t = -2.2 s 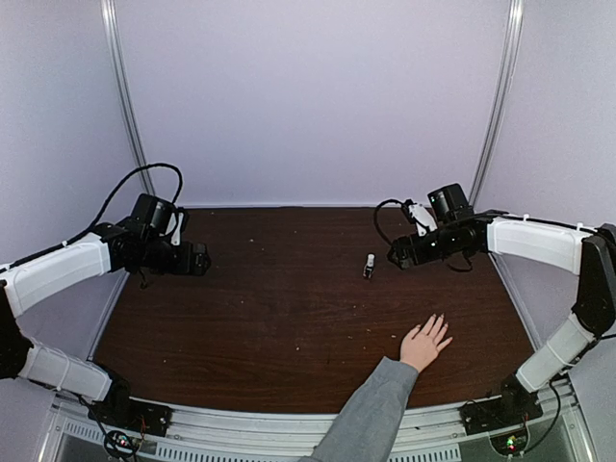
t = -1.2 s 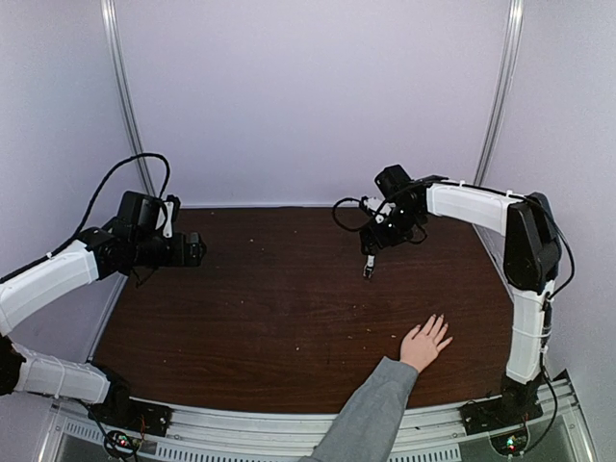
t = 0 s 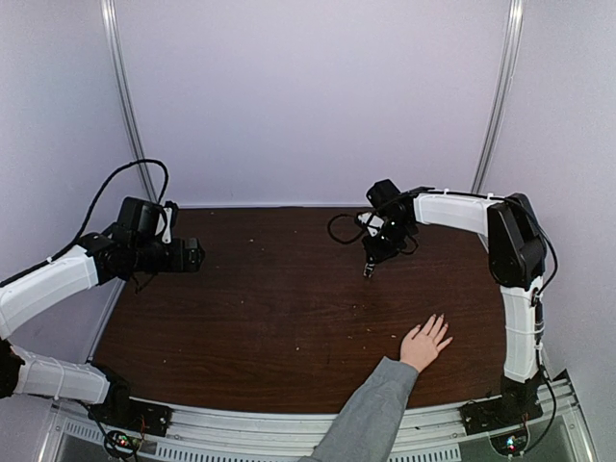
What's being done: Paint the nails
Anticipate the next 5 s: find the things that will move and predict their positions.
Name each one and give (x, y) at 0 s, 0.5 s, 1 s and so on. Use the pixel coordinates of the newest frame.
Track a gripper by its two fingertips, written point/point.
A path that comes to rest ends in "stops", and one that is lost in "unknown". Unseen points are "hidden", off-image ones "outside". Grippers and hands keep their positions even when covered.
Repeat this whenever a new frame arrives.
nail polish bottle with white cap: (369, 267) (362, 260) (350, 243) (336, 246) (327, 247) hidden hidden hidden hidden hidden hidden
robot's left gripper: (169, 256)/(204, 255) (159, 259)/(194, 256) (204, 256)/(230, 263) (263, 262)/(293, 290) (303, 249)/(331, 279) (312, 245)/(332, 264) (314, 244)/(330, 258) (313, 242)/(327, 254) (311, 239)/(327, 252) (316, 240)/(324, 247) (327, 252)/(334, 260)
robot's right gripper: (369, 262)/(375, 260) (368, 260)/(372, 258) (348, 237)/(352, 235) (339, 239)/(343, 238) (330, 241)/(335, 240) (327, 242)/(333, 240) (325, 243)/(330, 242) (325, 243)/(330, 242) (324, 241)/(329, 240) (320, 236)/(334, 233) (333, 218)/(357, 213)

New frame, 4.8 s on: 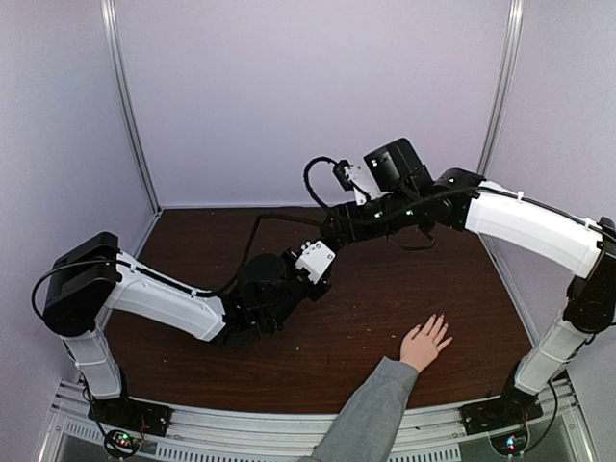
nail polish bottle with white cap: hidden (329, 255) (317, 258) (322, 266) (322, 271) (322, 268) (323, 267) (324, 266) stops
robot's left gripper: (324, 243)/(332, 250) (326, 258)/(332, 267) (319, 266)/(322, 275) (323, 276)/(326, 285) (324, 281)/(326, 290) (325, 278)/(327, 286) (326, 276)/(328, 284) (327, 277)/(329, 285) (325, 267)/(330, 281) stops
robot's right gripper: (322, 232)/(345, 227) (349, 207)/(370, 200) (343, 229)/(351, 217) (327, 262)/(330, 251) (323, 264)/(326, 255) (324, 267)/(328, 258) (324, 266)/(327, 259) (324, 266)/(327, 259) (324, 264)/(326, 259) (322, 260)/(325, 256) (324, 258)/(326, 254)

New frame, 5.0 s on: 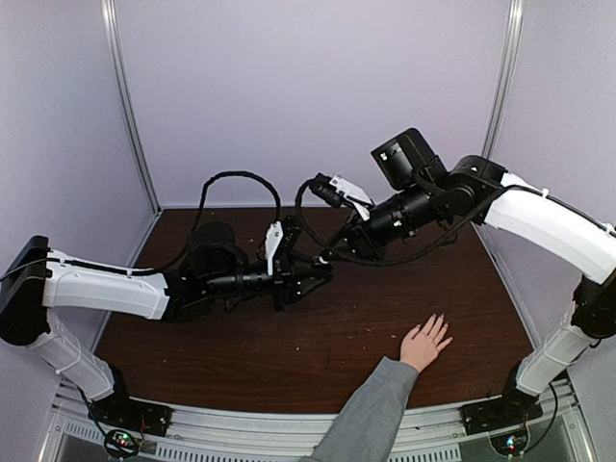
nail polish bottle with white cap: (324, 261) (323, 263) (321, 273) (315, 270) (306, 252) (305, 250) (305, 252) (306, 252) (306, 251) (306, 253) (310, 269)
robot's left gripper: (327, 266)/(331, 276) (328, 269)/(331, 277) (329, 286)/(327, 295) (324, 278)/(321, 288) (311, 261)/(314, 271) (302, 248)/(308, 256) (304, 255)/(310, 262) (305, 256)/(312, 264) (305, 256)/(312, 263) (307, 258)/(313, 267) (322, 277)/(322, 288)
robot's right gripper: (323, 257)/(326, 253) (323, 258)/(325, 253) (323, 275)/(322, 268) (327, 280)/(322, 252) (346, 235)/(362, 192) (312, 232)/(340, 211) (302, 234)/(320, 227) (300, 240)/(312, 237) (304, 240)/(310, 239) (302, 241)/(307, 239) (306, 256)/(307, 251)

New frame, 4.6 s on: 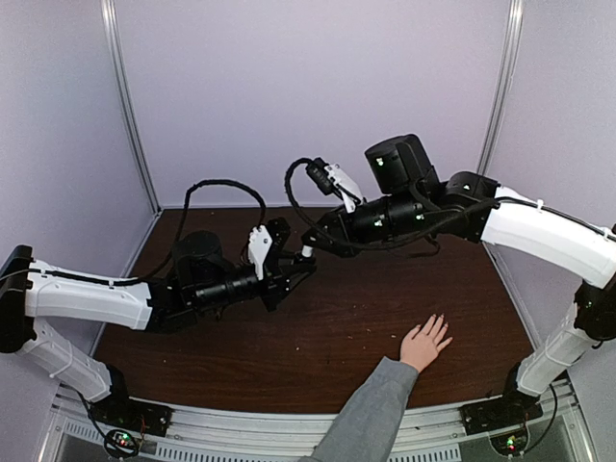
nail polish bottle with white cap: (306, 254) (312, 275) (310, 282) (311, 262) (312, 247) (312, 237) (310, 233) (310, 232) (312, 236) (314, 243) (316, 253)
robot's left gripper: (310, 260)/(315, 269) (323, 285)/(322, 296) (324, 301)/(319, 313) (319, 269)/(321, 280) (316, 245)/(322, 253) (313, 242)/(320, 249) (310, 236)/(318, 242) (311, 236)/(319, 243) (315, 244)/(321, 252) (326, 255)/(327, 265) (329, 271)/(325, 283)
robot's right gripper: (303, 242)/(307, 239) (307, 263)/(306, 258) (310, 277)/(305, 265) (311, 248)/(317, 228) (308, 225)/(326, 217) (309, 227)/(324, 223) (308, 227)/(316, 225) (308, 223)/(316, 222) (309, 231)/(313, 229) (312, 239)/(313, 234) (312, 252)/(310, 245)

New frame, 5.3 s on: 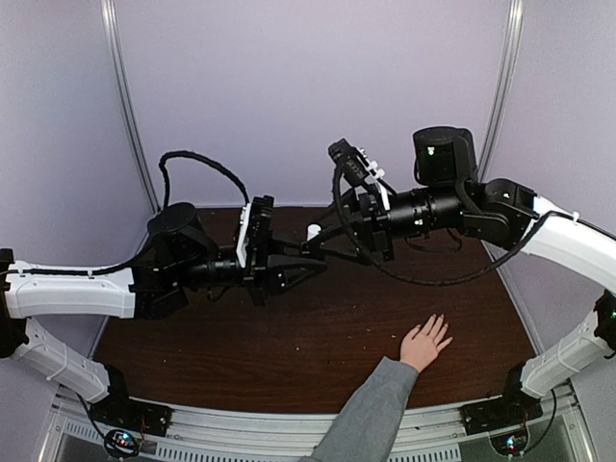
nail polish bottle with white cap: (313, 244) (314, 235) (317, 237) (321, 241) (328, 252) (329, 256) (327, 237) (320, 232) (319, 233) (322, 240) (327, 251)
robot's left gripper: (325, 255)/(326, 267) (319, 244)/(324, 254) (318, 241)/(325, 250) (324, 246)/(330, 255) (336, 266)/(337, 276) (340, 274)/(338, 286) (331, 242)/(335, 252) (321, 236)/(327, 245) (318, 236)/(325, 244) (325, 244)/(331, 253) (335, 262)/(336, 273)
robot's right gripper: (309, 243)/(311, 224) (306, 231)/(318, 221) (314, 228)/(322, 225) (318, 231)/(322, 228) (323, 249)/(323, 243) (320, 257)/(318, 234) (317, 220)/(330, 204) (318, 212)/(336, 205) (319, 217)/(327, 215) (322, 224)/(326, 221) (324, 238)/(326, 233)

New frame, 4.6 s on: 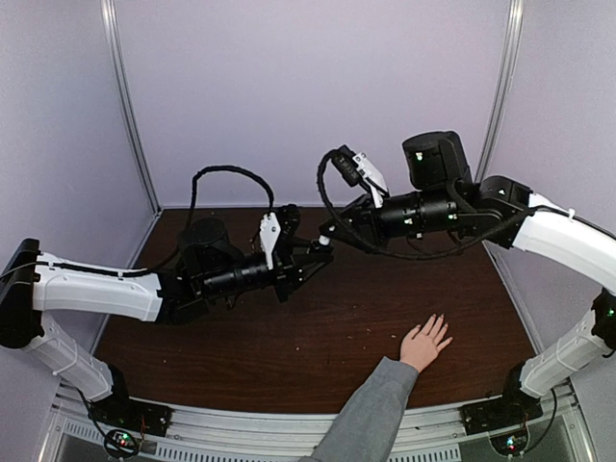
nail polish bottle with white cap: (323, 242) (328, 255) (323, 253) (314, 234) (315, 225) (321, 231) (321, 231) (325, 240) (329, 253) (327, 254) (321, 240)
robot's left gripper: (327, 249)/(332, 259) (339, 267)/(338, 278) (341, 277)/(337, 288) (323, 240)/(324, 251) (314, 230)/(321, 238) (319, 234)/(327, 243) (323, 237)/(330, 246) (331, 248)/(335, 258) (339, 269)/(339, 280) (341, 273)/(338, 284) (331, 251)/(332, 263)
robot's right gripper: (323, 228)/(326, 225) (325, 241)/(325, 236) (327, 251)/(325, 241) (323, 230)/(330, 207) (312, 210)/(330, 201) (313, 217)/(323, 214) (317, 220)/(321, 218) (322, 227)/(325, 223) (325, 245)/(324, 239) (326, 251)/(322, 231) (321, 234)/(321, 217)

